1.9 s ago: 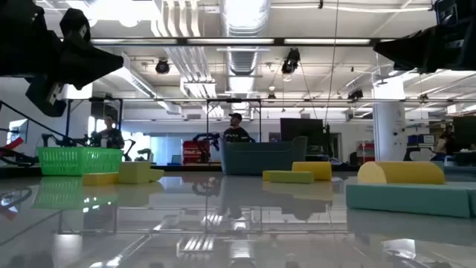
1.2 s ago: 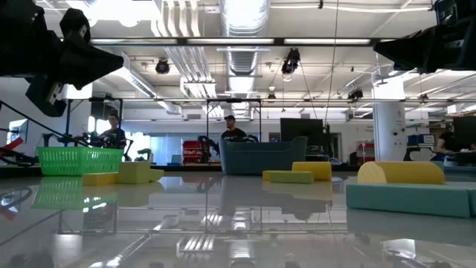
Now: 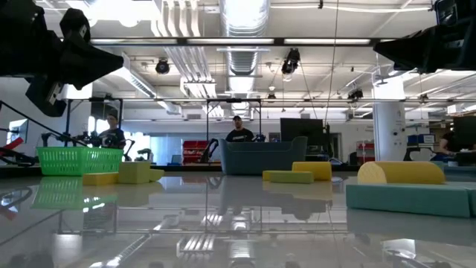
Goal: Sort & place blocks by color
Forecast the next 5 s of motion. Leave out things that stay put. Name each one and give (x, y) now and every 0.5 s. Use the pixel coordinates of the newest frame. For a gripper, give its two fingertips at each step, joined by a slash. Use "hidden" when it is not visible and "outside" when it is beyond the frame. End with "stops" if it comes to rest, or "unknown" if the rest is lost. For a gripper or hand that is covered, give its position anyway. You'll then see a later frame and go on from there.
robot's left gripper: (120, 70)/(120, 71) (120, 70)/(120, 71) (124, 63)/(124, 63) (123, 61)/(123, 62) (91, 2)/(90, 2) outside outside outside stops
robot's right gripper: (372, 62)/(372, 62) (372, 62)/(372, 62) (375, 58)/(375, 58) (370, 59)/(370, 59) (361, 35)/(361, 35) (350, 36)/(350, 36) (324, 34)/(324, 34) (314, 87)/(314, 87) (328, 114)/(327, 113) (320, 150)/(320, 145) (321, 176)/(321, 169)

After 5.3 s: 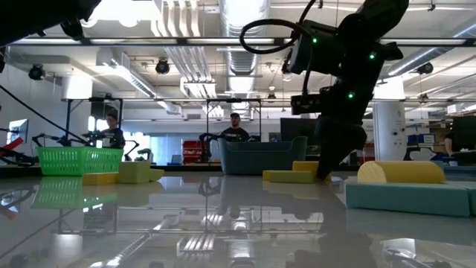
yellow rounded block: (312, 171) (307, 141) (297, 116) (266, 128) (253, 148) hidden hidden hidden hidden hidden hidden
robot's left gripper: outside outside outside outside outside outside outside (155, 11)/(155, 11) (157, 86)/(157, 86) (110, 134)/(110, 134) (135, 142)/(135, 142)
robot's right gripper: (321, 174)/(321, 171) (324, 155)/(325, 153) (299, 105)/(300, 105) (271, 119)/(273, 118) (262, 153)/(264, 151) (263, 160)/(265, 156) (264, 122)/(266, 121) (270, 74)/(270, 74) (298, 56)/(298, 56) (299, 47)/(299, 47) (300, 50)/(300, 50)

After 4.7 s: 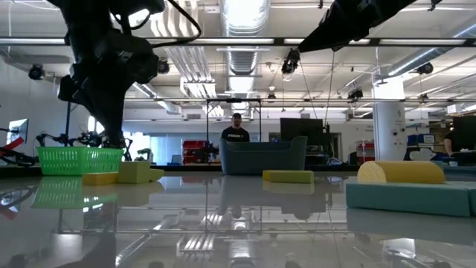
green cube block: (134, 172) (134, 172) (134, 172) (134, 172) (134, 172) (138, 166) (160, 100) hidden hidden hidden hidden
robot's left gripper: (116, 134)/(117, 134) (131, 148)/(133, 148) (133, 148)/(147, 147) (131, 156)/(147, 155) (129, 165)/(143, 165) (131, 163)/(141, 163) (164, 99)/(165, 91) outside outside outside outside

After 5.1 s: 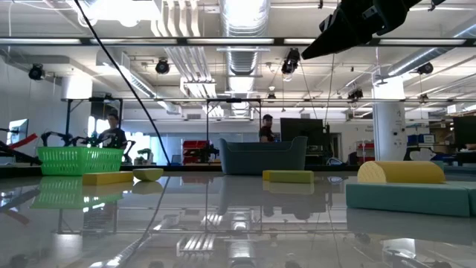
flat yellow block: (108, 178) (108, 178) (108, 178) (109, 174) (110, 169) (111, 165) (175, 58) (205, 12) (209, 11) stops
robot's left gripper: outside (89, 101)/(88, 97) (144, 131)/(155, 132) (99, 163)/(110, 167) (99, 180)/(109, 184) (110, 167)/(112, 168) (206, 38)/(207, 36) (210, 20)/(210, 18) (215, 19)/(216, 17) stops
robot's right gripper: (304, 55)/(304, 55) (304, 55)/(304, 55) (306, 59)/(306, 59) (306, 59)/(306, 59) (306, 58)/(306, 58) (303, 55)/(303, 55) (295, 6)/(295, 6) (269, 16)/(270, 18) outside outside/(212, 5) outside

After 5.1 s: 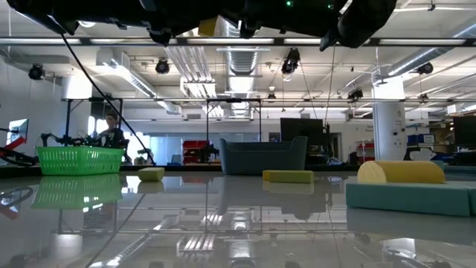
flat yellow block: (211, 10) (210, 16) (227, 35) (254, 65) (266, 141) hidden hidden hidden hidden hidden hidden
robot's left gripper: (215, 17)/(216, 14) (215, 22)/(216, 17) (211, 37)/(213, 30) (208, 42)/(211, 34) (205, 40)/(209, 33) (203, 50)/(208, 43) (201, 65)/(207, 52) (203, 71)/(208, 58) (203, 71)/(209, 58) (203, 70)/(209, 58) (206, 63)/(211, 55)
robot's right gripper: outside (199, 2)/(200, 4) (207, 12)/(207, 13) (243, 65)/(243, 65) (254, 140)/(255, 140) (247, 140)/(250, 139) (243, 104)/(245, 104) (245, 70)/(245, 71) (259, 60)/(259, 60) (261, 59)/(261, 60) (284, 93)/(283, 93)

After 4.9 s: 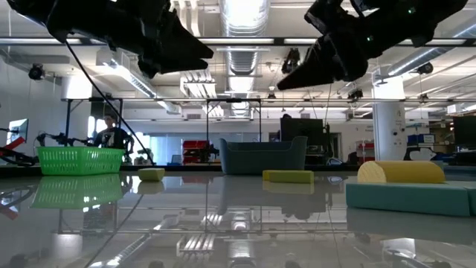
teal block: (452, 174) (452, 174) (452, 174) (452, 174) (452, 174) (461, 152) (305, 25) hidden hidden hidden hidden
robot's left gripper: (205, 65)/(211, 56) (208, 59)/(213, 51) (208, 59)/(213, 51) (209, 57)/(214, 50) (209, 55)/(214, 47) (210, 51)/(214, 40) (213, 15)/outside outside outside outside outside
robot's right gripper: (279, 87)/(279, 87) (342, 120)/(342, 121) (428, 136)/(433, 135) (429, 157)/(431, 155) (439, 181)/(437, 177) (466, 158)/(460, 157) (300, 28)/(297, 35) outside outside outside/(233, 3) (231, 6)/(233, 13)

